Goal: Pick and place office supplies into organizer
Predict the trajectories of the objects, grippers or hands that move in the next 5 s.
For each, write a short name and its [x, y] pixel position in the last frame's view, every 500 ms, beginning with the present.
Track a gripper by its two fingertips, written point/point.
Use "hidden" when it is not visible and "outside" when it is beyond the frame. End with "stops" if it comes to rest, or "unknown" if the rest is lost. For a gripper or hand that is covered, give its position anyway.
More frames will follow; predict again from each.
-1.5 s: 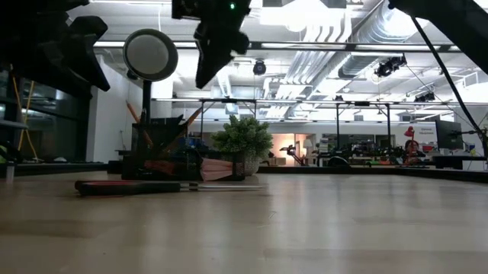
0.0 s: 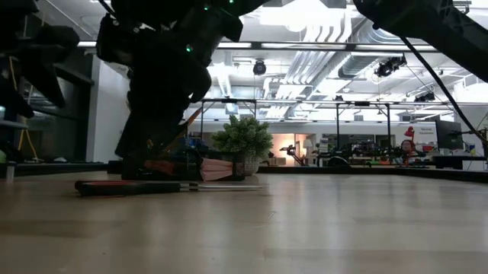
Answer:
red and black scissors: [159, 187] [159, 187] [160, 187] [161, 187] [162, 187] [160, 187] [164, 187] [182, 143] [180, 72] [151, 36] [145, 49]
robot's right gripper: [118, 151]/[118, 152] [111, 172]/[111, 172] [108, 181]/[108, 179] [108, 182]/[109, 177] [109, 183]/[112, 178] [110, 203]/[113, 199] [120, 202]/[121, 200] [147, 156]/[147, 154] [160, 65]/[162, 64] outside/[124, 1] [130, 24]/[134, 26]

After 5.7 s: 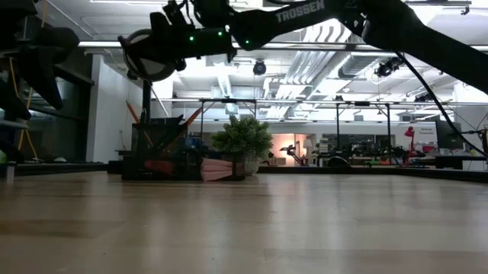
red and black scissors: [146, 81] [145, 92] [144, 102] [146, 107] [147, 107] [147, 113] [148, 124] stops
robot's left gripper: [57, 92]/[26, 99] [57, 92]/[26, 99] [57, 92]/[26, 99] [57, 92]/[26, 99] [58, 91]/[28, 98] [58, 91]/[28, 98] [58, 91]/[28, 98] [61, 90]/[32, 97] [65, 88]/[38, 96] [77, 73]/[51, 81] [81, 69]/[57, 78]
robot's right gripper: [128, 47]/[131, 49] [124, 63]/[127, 65] [128, 81]/[132, 83] [129, 85]/[133, 87] [134, 83]/[138, 85] [133, 89]/[138, 90] [137, 102]/[146, 102] [139, 91]/[155, 88] [193, 61]/[197, 58] [247, 56]/[247, 55] [310, 91]/[310, 91]

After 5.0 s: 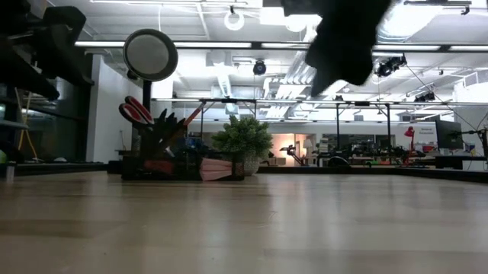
robot's left gripper: [81, 69]/[57, 78] [112, 32]/[99, 43] [108, 52]/[98, 59] [89, 14]/[83, 14] [108, 40]/[108, 40] [117, 46]/[117, 46] [127, 46]/[127, 46] [125, 51]/[125, 51] stops
robot's right gripper: [310, 91]/[310, 91] [328, 110]/[328, 110] [343, 117]/[343, 117] [340, 110]/[340, 110] [340, 110]/[340, 110] [340, 112]/[340, 112] [342, 115]/[342, 115] [353, 111]/[353, 111] [359, 91]/[359, 91] [371, 92]/[371, 92] [373, 85]/[373, 85]

